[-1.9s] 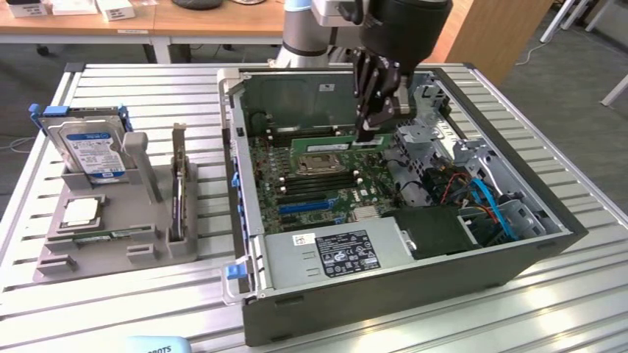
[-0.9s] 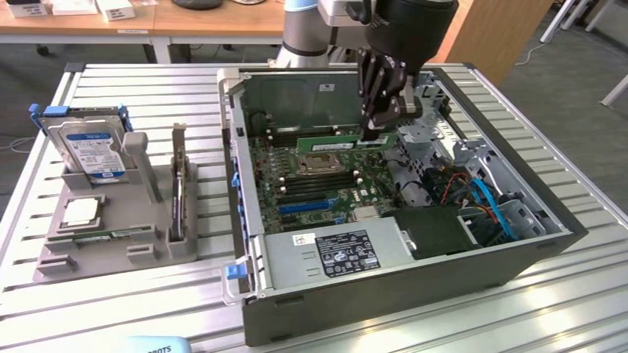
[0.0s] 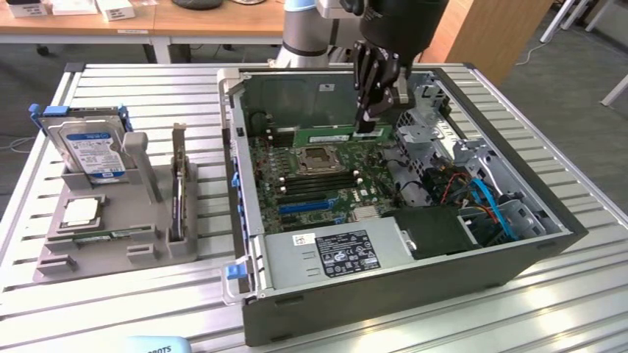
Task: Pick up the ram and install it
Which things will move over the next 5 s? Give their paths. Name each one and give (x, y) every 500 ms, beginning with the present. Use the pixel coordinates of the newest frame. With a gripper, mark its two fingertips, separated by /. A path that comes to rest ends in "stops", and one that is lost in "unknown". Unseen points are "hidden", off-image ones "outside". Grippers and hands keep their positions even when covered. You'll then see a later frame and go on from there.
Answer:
green RAM stick: (342, 136) (339, 131) (337, 125) (335, 118) (333, 113) stops
gripper: (361, 128)/(362, 129) (358, 123)/(359, 123) (355, 117)/(356, 118) (352, 111)/(352, 112) (349, 105)/(349, 106) (346, 100)/(347, 101) (346, 99)/(346, 100) (346, 99)/(346, 100) (346, 100)/(346, 100) (345, 101)/(346, 102) (344, 105)/(345, 106)

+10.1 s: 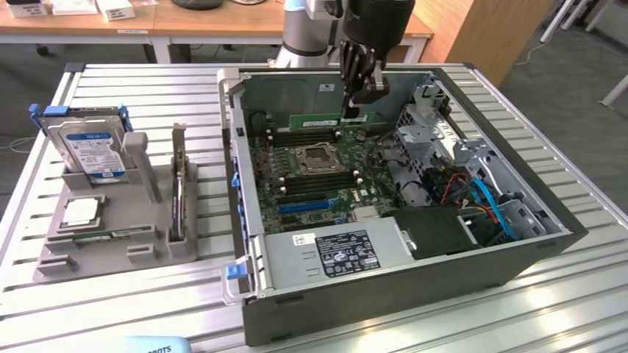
green RAM stick: (332, 122) (331, 124) (330, 126) (330, 128) (330, 130) (329, 131) (329, 133) stops
gripper: (348, 115)/(348, 116) (347, 118)/(348, 118) (347, 120)/(347, 120) (346, 121)/(346, 122) (346, 123)/(346, 124) (345, 125)/(346, 126) (345, 127)/(345, 127) stops

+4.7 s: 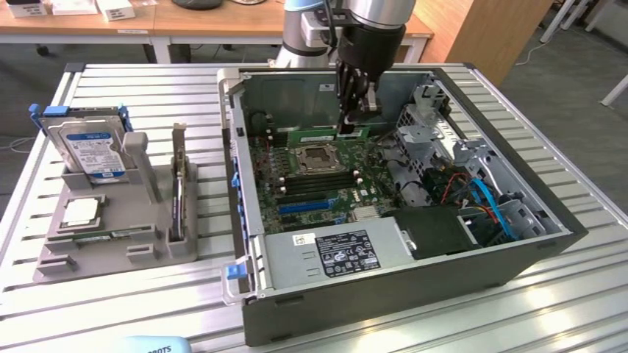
green RAM stick: (328, 136) (329, 137) (330, 137) (331, 140) (330, 142) (330, 144) (329, 147) (328, 149) (328, 151) stops
gripper: (344, 131)/(344, 132) (345, 131)/(346, 132) (346, 131)/(347, 132) (346, 133)/(346, 134) (345, 136)/(346, 137) (345, 139)/(345, 140) (344, 141)/(344, 142) (343, 144)/(344, 144) (343, 146)/(343, 147) stops

